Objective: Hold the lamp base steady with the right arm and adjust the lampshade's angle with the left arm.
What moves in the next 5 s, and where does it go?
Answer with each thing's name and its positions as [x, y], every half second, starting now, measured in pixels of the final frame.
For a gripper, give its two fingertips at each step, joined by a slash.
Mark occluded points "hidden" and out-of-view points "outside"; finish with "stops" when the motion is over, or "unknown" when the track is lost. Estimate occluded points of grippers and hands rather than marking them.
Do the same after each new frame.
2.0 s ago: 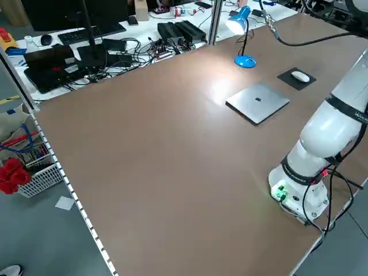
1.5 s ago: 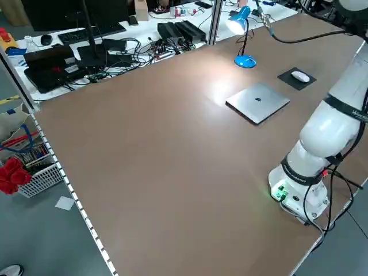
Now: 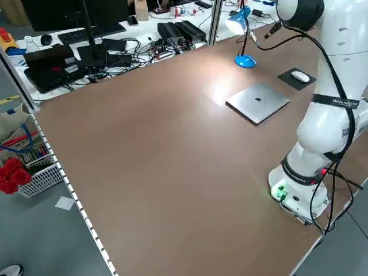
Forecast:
left gripper: outside outside [242, 4]/[251, 7] [241, 5]/[251, 9] [239, 6]/[251, 11] [238, 8]/[251, 13] [238, 9]/[251, 14] [238, 10]/[251, 15] [237, 12]/[251, 17] stops
right gripper: [264, 37]/[267, 39] [253, 43]/[257, 45] [242, 49]/[247, 52] [240, 51]/[246, 54] stops

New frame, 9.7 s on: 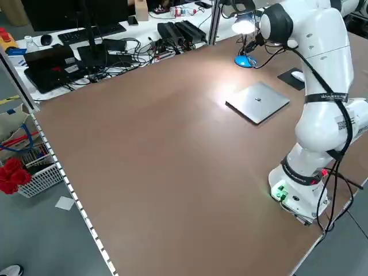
blue lampshade: [244, 22] [246, 22] [247, 23] [248, 23] [250, 24] stops

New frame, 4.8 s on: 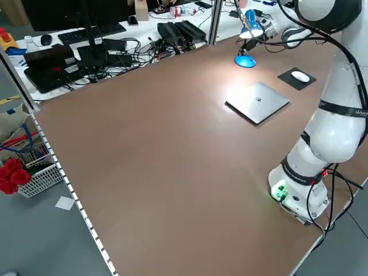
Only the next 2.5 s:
right gripper: [239, 52]/[244, 55] [250, 44]/[255, 46] [259, 37]/[263, 39] outside outside outside

